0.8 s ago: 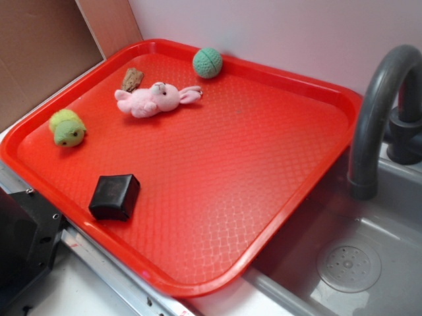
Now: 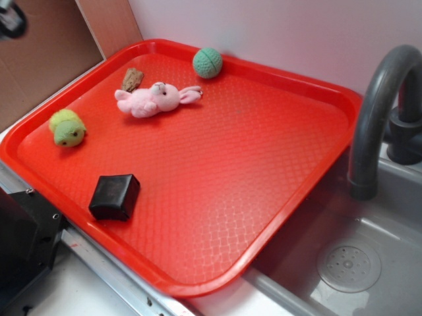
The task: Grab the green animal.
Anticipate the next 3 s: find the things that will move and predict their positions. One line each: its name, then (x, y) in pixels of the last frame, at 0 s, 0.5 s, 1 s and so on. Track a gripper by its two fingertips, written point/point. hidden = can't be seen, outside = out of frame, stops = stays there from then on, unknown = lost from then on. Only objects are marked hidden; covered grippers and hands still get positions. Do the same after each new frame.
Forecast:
green plush animal: (67, 128) (67, 128) (67, 128) (68, 129) (65, 131) (50, 93) (40, 53)
black robot gripper: outside outside (39, 129)/(74, 114) (48, 136)/(80, 121) (54, 145)/(82, 132) (41, 109)/(72, 99) (32, 72)/(67, 63)

